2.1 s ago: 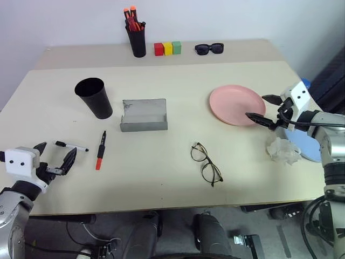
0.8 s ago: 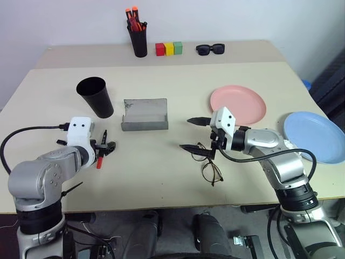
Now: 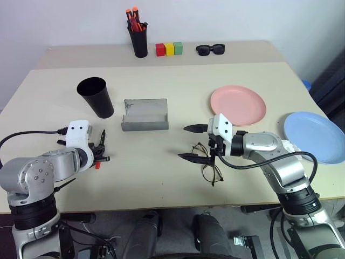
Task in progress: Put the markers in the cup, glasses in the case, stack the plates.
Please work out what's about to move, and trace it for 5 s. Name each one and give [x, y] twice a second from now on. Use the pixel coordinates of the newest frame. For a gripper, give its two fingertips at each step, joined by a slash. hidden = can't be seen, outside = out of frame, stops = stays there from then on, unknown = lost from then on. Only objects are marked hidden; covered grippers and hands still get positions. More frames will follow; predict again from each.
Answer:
black marker with red cap: [101, 150] [85, 110] [65, 63] [77, 64] hidden [99, 93] [99, 93] [99, 93] [99, 93] hidden hidden
white marker with black cap: [72, 146] [72, 146] [72, 146] [72, 146] [72, 146] [72, 146] [72, 146] hidden [64, 47] hidden hidden
left gripper: [92, 144]/[103, 147] [80, 107]/[88, 107] [62, 60]/[68, 60] [71, 63]/[80, 62] [55, 86]/[83, 79] [48, 140]/[66, 131] [63, 145]/[68, 140] [50, 117]/[54, 116] [70, 61]/[76, 60] [74, 62]/[91, 62] [78, 64]/[105, 64]
right gripper: [183, 128]/[177, 154] [172, 109]/[162, 134] [160, 85]/[144, 109] [158, 83]/[140, 104] [157, 84]/[140, 104] [158, 86]/[141, 107] [158, 87]/[142, 108] [162, 84]/[145, 104] [171, 72]/[151, 89] [173, 78]/[155, 97] [175, 84]/[158, 104]

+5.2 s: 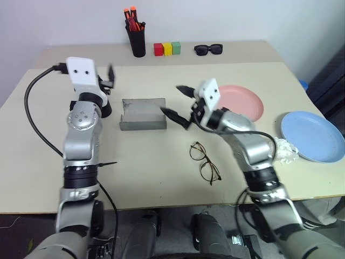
gray glasses case: [144, 115] [144, 115] [140, 118] [152, 137] [154, 144] [157, 144] [158, 144] [157, 145] stops
round-framed eyeglasses: [206, 163] [206, 163] [206, 163] [206, 163] [206, 163] [209, 163] [211, 158] [174, 141] [153, 139] [154, 150] [153, 150]
left gripper: [80, 65]/[111, 64] [128, 102]/[141, 117] [137, 121]/[143, 129] [147, 148]/[151, 153] [155, 135]/[159, 147] [147, 148]/[153, 162] [134, 154]/[141, 167] [117, 150]/[127, 160] [112, 151]/[123, 160] [112, 144]/[123, 153] [135, 119]/[140, 123]
right gripper: [176, 87]/[160, 107] [190, 119]/[185, 145] [196, 125]/[191, 151] [206, 128]/[199, 152] [217, 140]/[208, 158] [215, 151]/[207, 162] [213, 151]/[208, 156] [177, 135]/[174, 138] [156, 133]/[153, 136] [154, 128]/[153, 146] [184, 128]/[179, 144]

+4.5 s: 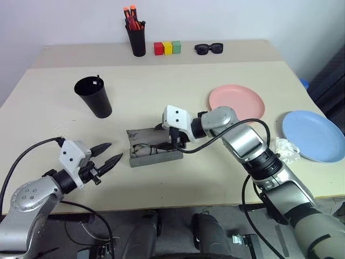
gray glasses case: [155, 147] [155, 147] [154, 152] [154, 157] stops
pink plate: [237, 105] [237, 105] [237, 105] [237, 105] [246, 102] [275, 99] [325, 117] [319, 137] stops
crumpled white tissue: [284, 151] [284, 151] [284, 151] [284, 151] [284, 151] [284, 151] [284, 151] [284, 151] [287, 144] [305, 133] hidden
left gripper: [112, 144]/[123, 153] [135, 119]/[140, 123] [150, 125]/[153, 128] [154, 144]/[157, 147] [162, 150]/[164, 153] [177, 151]/[178, 153] [190, 150]/[191, 153] [191, 149]/[192, 152] [191, 149]/[192, 152] [189, 146]/[191, 148] [152, 126]/[154, 128]
right gripper: [154, 128]/[153, 146] [184, 128]/[179, 144] [203, 123]/[195, 139] [220, 116]/[210, 129] [234, 113]/[226, 122] [258, 116]/[255, 122] [305, 126]/[301, 131] [298, 135]/[290, 142] [293, 142]/[283, 149] [309, 127]/[303, 135] [288, 107]/[274, 119]

